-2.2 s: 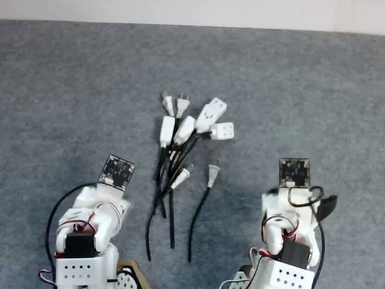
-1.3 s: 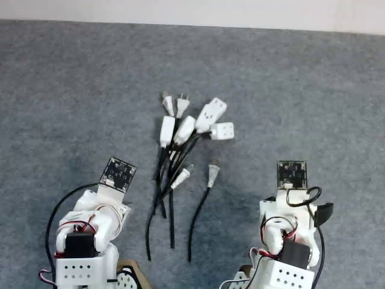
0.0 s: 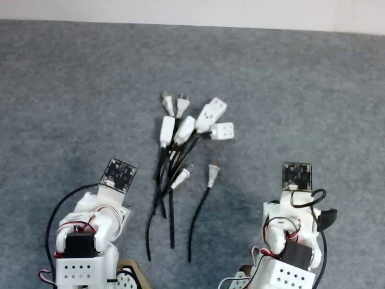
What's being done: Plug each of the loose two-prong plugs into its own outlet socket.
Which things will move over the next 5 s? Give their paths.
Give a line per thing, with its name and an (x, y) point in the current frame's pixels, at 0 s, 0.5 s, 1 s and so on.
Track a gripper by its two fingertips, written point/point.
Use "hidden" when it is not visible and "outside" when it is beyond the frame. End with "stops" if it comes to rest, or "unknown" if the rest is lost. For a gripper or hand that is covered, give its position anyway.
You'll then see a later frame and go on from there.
white plug with black cord: (172, 134) (172, 134) (172, 134) (172, 134) (172, 134) (172, 134) (172, 134) (172, 134) (172, 134) (167, 131) (144, 116)
white socket with black cord: (201, 141) (201, 141) (201, 141) (201, 141) (201, 141) (201, 141) (201, 141) (201, 141) (201, 140) (197, 137) (173, 127)
white socket with black cord: (171, 152) (171, 152) (171, 152) (171, 152) (171, 152) (171, 152) (171, 152) (171, 152) (172, 151) (168, 146) (146, 128)
white socket with black cord: (191, 140) (191, 140) (191, 140) (191, 140) (191, 140) (191, 140) (191, 140) (191, 140) (191, 140) (187, 138) (164, 125)
white socket with black cord: (200, 132) (200, 132) (200, 132) (200, 132) (200, 132) (200, 132) (200, 132) (200, 132) (200, 132) (195, 130) (172, 119)
left gripper: (110, 188)/(116, 190) (97, 180)/(116, 184) (73, 167)/(112, 174) (94, 140)/(121, 154) (140, 154)/(160, 167) (155, 156)/(174, 169) (161, 154)/(180, 167) (156, 156)/(178, 171) (157, 155)/(184, 168) (154, 151)/(180, 164) (131, 134)/(150, 143)
right gripper: (291, 191)/(298, 191) (288, 185)/(295, 185) (284, 176)/(292, 175) (253, 171)/(265, 168) (252, 179)/(269, 176) (254, 180)/(273, 177) (253, 178)/(274, 176) (248, 182)/(271, 179) (243, 182)/(265, 178) stops

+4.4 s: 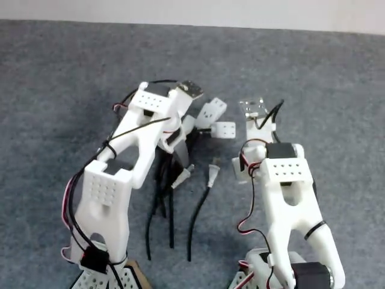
white plug with black cord: (162, 202) (158, 198) (154, 194) (152, 192) stops
white plug with black cord: (171, 194) hidden hidden hidden hidden (12, 180) (12, 186) stops
white plug with black cord: (172, 134) (149, 119) (125, 105) (94, 101) (50, 114) (14, 124) (12, 129) hidden (12, 130) stops
white socket with black cord: (202, 138) (178, 129) (154, 120) (124, 117) (86, 124) (54, 131) (52, 134) stops
white socket with black cord: (173, 150) (151, 132) (129, 113) (102, 103) (68, 105) (40, 107) (35, 112) stops
white socket with black cord: (191, 140) (169, 128) (146, 115) (116, 110) (76, 119) (43, 127) (41, 133) stops
white socket with black cord: (200, 132) (177, 121) (153, 110) (123, 106) (82, 113) (49, 120) (48, 124) stops
white socket with black cord: (162, 160) hidden hidden hidden hidden hidden hidden hidden (1, 151) stops
left gripper: (159, 154)/(186, 168) (136, 137)/(156, 147) (113, 120)/(125, 127) (83, 114)/(91, 118) (41, 125)/(50, 128) (7, 135)/(17, 137) (1, 139)/(18, 143) (42, 125)/(68, 135) (113, 146)/(140, 163) (138, 179)/(155, 197) (143, 182)/(156, 200)
right gripper: (243, 182)/(265, 178) (243, 184)/(265, 180) (242, 186)/(264, 181) (238, 189)/(260, 183) (230, 195)/(251, 186) (223, 200)/(244, 189) (223, 201)/(243, 190) (227, 204)/(246, 192) (224, 210)/(240, 197) (203, 213)/(221, 199) (194, 213)/(211, 199)

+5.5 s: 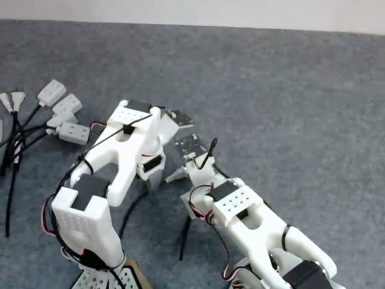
white plug with black cord: (195, 206) (195, 207) (195, 207) (193, 205) (194, 205) (194, 205) (194, 205) (195, 204) (196, 204) hidden (51, 126)
white plug with black cord: (152, 192) (152, 192) (146, 186) (76, 124) (74, 133) (73, 140) stops
left gripper: (140, 182)/(152, 194) (141, 188)/(148, 197) (136, 182)/(141, 188) (66, 122)/(73, 128) (66, 126)/(86, 139) (87, 135)/(117, 156) (166, 164)/(183, 186) (192, 184)/(200, 197) (195, 176)/(201, 181) (164, 138)/(171, 144) (82, 116)/(89, 120)
right gripper: (192, 211)/(202, 203) (193, 208)/(201, 203) (193, 208)/(201, 203) (182, 199)/(199, 187) (218, 192)/(237, 184) (251, 193)/(272, 189) (261, 215)/(280, 214) (251, 217)/(271, 211) (247, 216)/(269, 209) (246, 216)/(267, 208) (237, 217)/(257, 207)

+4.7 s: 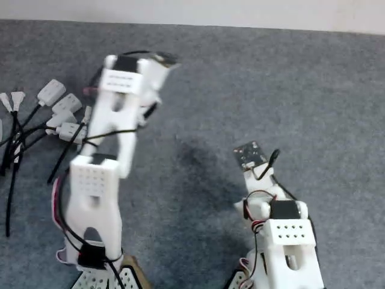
white plug with black cord: hidden (51, 126) hidden hidden hidden (215, 182) stops
left gripper: (130, 120)/(137, 126) (50, 113)/(57, 117) (114, 125)/(121, 131) (187, 152)/(193, 158) (216, 168)/(221, 174) (231, 175)/(235, 181) (227, 171)/(236, 181) (202, 164)/(222, 180) (144, 150)/(172, 166) (86, 136)/(122, 153) (51, 128)/(91, 145)
right gripper: (244, 216)/(265, 207) (232, 218)/(253, 207) (232, 208)/(250, 199) (274, 194)/(295, 194) (272, 200)/(294, 201) (280, 204)/(302, 208) (294, 205)/(315, 213) (283, 200)/(305, 208) (255, 188)/(280, 197) (228, 177)/(255, 185) (214, 170)/(240, 178)

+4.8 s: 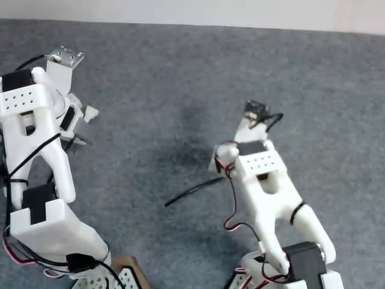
white plug with black cord: (214, 181) (214, 181) (214, 181) (218, 181) (238, 185) (263, 194) (268, 193) hidden hidden hidden hidden
white plug with black cord: (73, 140) (73, 140) (73, 140) (73, 140) (73, 140) (73, 140) (73, 140) (73, 140) (73, 140) (73, 140) (81, 138)
left gripper: (51, 128)/(91, 144) (51, 128)/(91, 145) (51, 128)/(90, 145) (51, 129)/(88, 146) (50, 132)/(87, 151) (51, 140)/(89, 166) (53, 138)/(91, 166) (60, 123)/(95, 137) (46, 120)/(81, 136) (45, 135)/(81, 157) (51, 130)/(76, 146)
right gripper: (211, 170)/(240, 178) (217, 171)/(239, 179) (224, 172)/(238, 179) (229, 174)/(238, 179) (235, 178)/(243, 178) (249, 181)/(256, 175) (254, 181)/(260, 175) (234, 185)/(241, 179) (234, 192)/(241, 186) stops

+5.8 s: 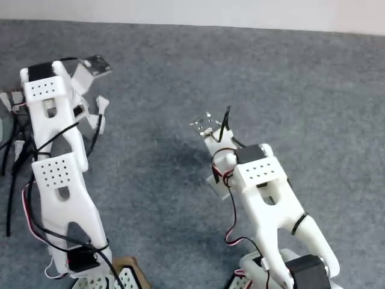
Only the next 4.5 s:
white plug with black cord: hidden hidden hidden hidden hidden (272, 190) (270, 191) hidden hidden (272, 203)
white plug with black cord: (93, 136) (100, 135) (83, 116) (58, 74) stops
white socket with black cord: (65, 128) (75, 128) (69, 119) (46, 102) (92, 129) (138, 156) (155, 172) stops
white socket with black cord: (44, 132) (47, 128) (49, 125) (49, 124) (49, 124) (49, 124) (49, 124) (49, 124) (49, 124) hidden
white socket with black cord: (51, 129) (55, 130) (59, 131) (59, 131) (59, 131) (59, 131) (59, 131) (59, 131) (59, 131) hidden
left gripper: (61, 122)/(68, 129) (70, 119)/(75, 127) (62, 112)/(67, 120) (42, 96)/(46, 104) (88, 121)/(91, 128) (134, 145)/(135, 153) (153, 160)/(152, 173) (154, 152)/(154, 173) (124, 123)/(130, 135) (79, 109)/(88, 117)
right gripper: (230, 196)/(237, 190) (230, 201)/(238, 194) (230, 201)/(238, 194) (232, 199)/(240, 193) (242, 191)/(249, 185) (252, 183)/(259, 177) (255, 181)/(261, 175) (253, 191)/(260, 184) (253, 192)/(260, 185) (250, 189)/(257, 182)

